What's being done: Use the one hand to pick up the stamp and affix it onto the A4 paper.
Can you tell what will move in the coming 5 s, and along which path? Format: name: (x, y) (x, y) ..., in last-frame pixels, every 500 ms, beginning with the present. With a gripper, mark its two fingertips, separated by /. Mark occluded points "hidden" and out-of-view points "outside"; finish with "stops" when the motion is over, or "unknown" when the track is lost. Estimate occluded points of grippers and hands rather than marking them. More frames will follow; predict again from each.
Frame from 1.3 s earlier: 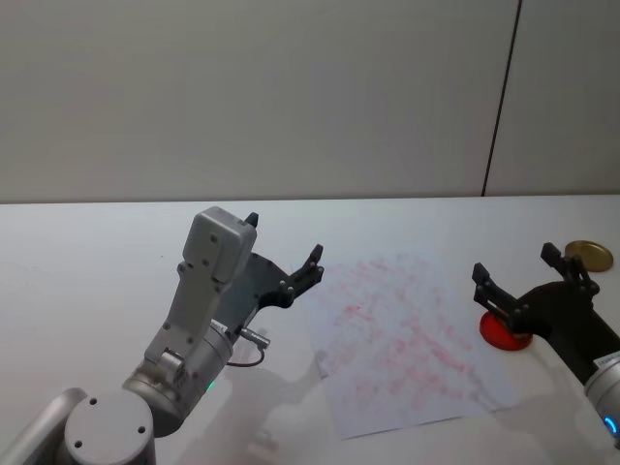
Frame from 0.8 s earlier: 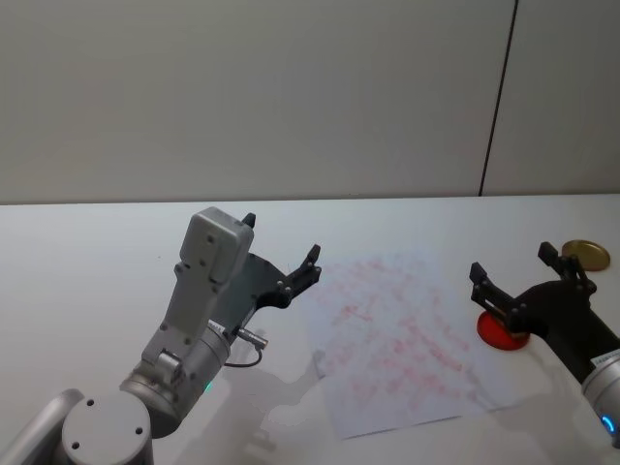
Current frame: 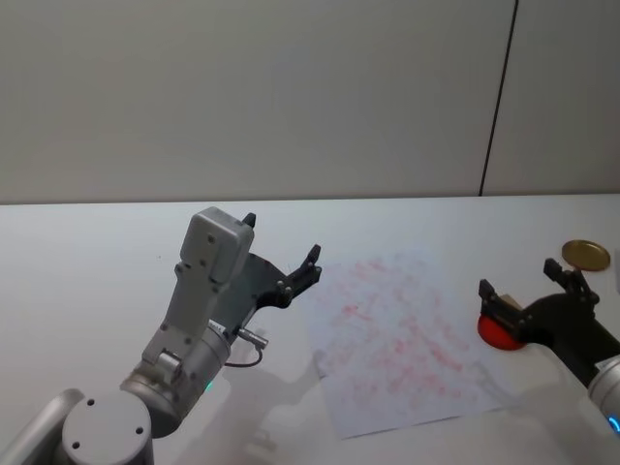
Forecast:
wooden stamp block: (515, 314) (515, 314) (515, 314) (515, 314) (515, 312) (510, 302) (479, 315) (455, 328) (452, 345) (450, 362) (450, 368)
robot's right gripper: (483, 288)/(544, 266) (488, 304)/(545, 284) (485, 310)/(539, 292) (488, 316)/(532, 301) (500, 315)/(520, 308) (499, 302)/(511, 298) (471, 302)/(483, 297) (447, 333)/(458, 327) (440, 363)/(450, 355) (440, 379)/(450, 371) (439, 388)/(449, 380)

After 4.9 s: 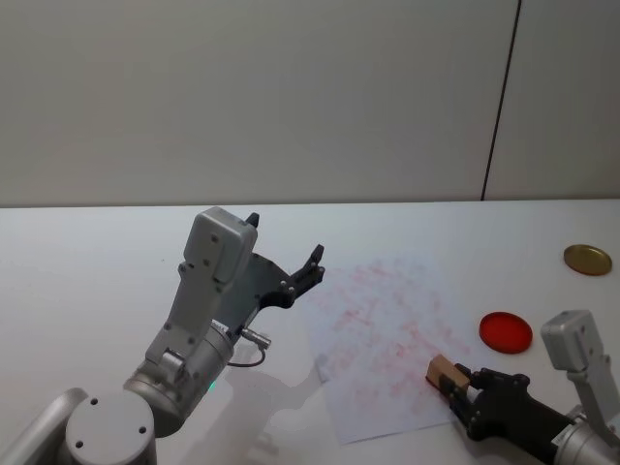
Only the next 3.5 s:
wooden stamp block: (448, 376) (459, 337) (473, 303) (501, 295) (521, 291) (514, 306) (513, 311) (517, 313)
robot's right gripper: (439, 387)/(449, 379) (441, 366)/(451, 358) (470, 296)/(482, 290) (506, 281)/(518, 276) (514, 295)/(526, 290) (506, 312)/(518, 306) (501, 319)/(519, 311) (488, 315)/(530, 296)

